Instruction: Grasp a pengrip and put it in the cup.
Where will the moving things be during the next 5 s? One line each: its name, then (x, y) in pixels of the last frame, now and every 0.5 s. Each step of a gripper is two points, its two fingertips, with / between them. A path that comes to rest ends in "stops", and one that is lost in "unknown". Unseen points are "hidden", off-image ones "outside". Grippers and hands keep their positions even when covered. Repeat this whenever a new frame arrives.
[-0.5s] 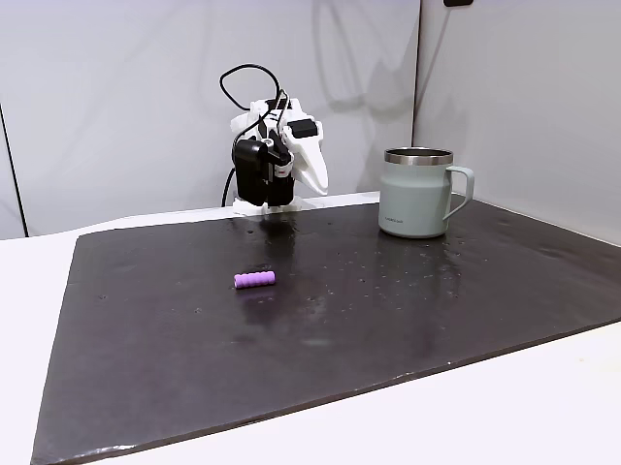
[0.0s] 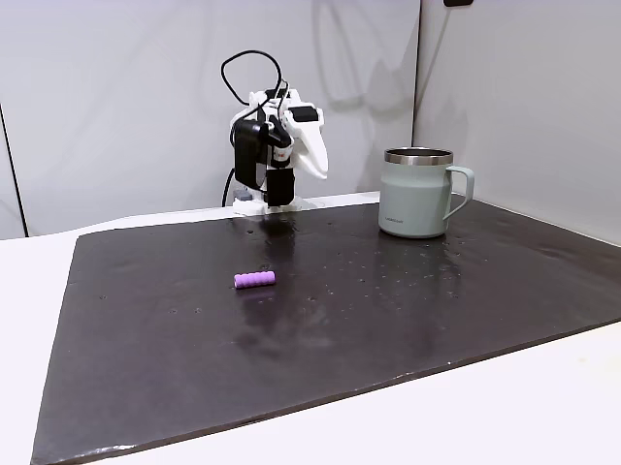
purple pen grip: (254, 280) (254, 280) (254, 280) (254, 280) (254, 280) (254, 278) (251, 266) (266, 160) (321, 116) (395, 99) (415, 110)
white robot gripper: (325, 173)/(323, 178) (311, 151)/(305, 162) (298, 129)/(286, 146) (283, 175)/(271, 183) (268, 237)/(257, 234) (254, 284)/(245, 273) (245, 272)/(244, 265) (261, 162)/(260, 158) (319, 117)/(315, 114) (397, 100)/(388, 99) (421, 111)/(409, 111)

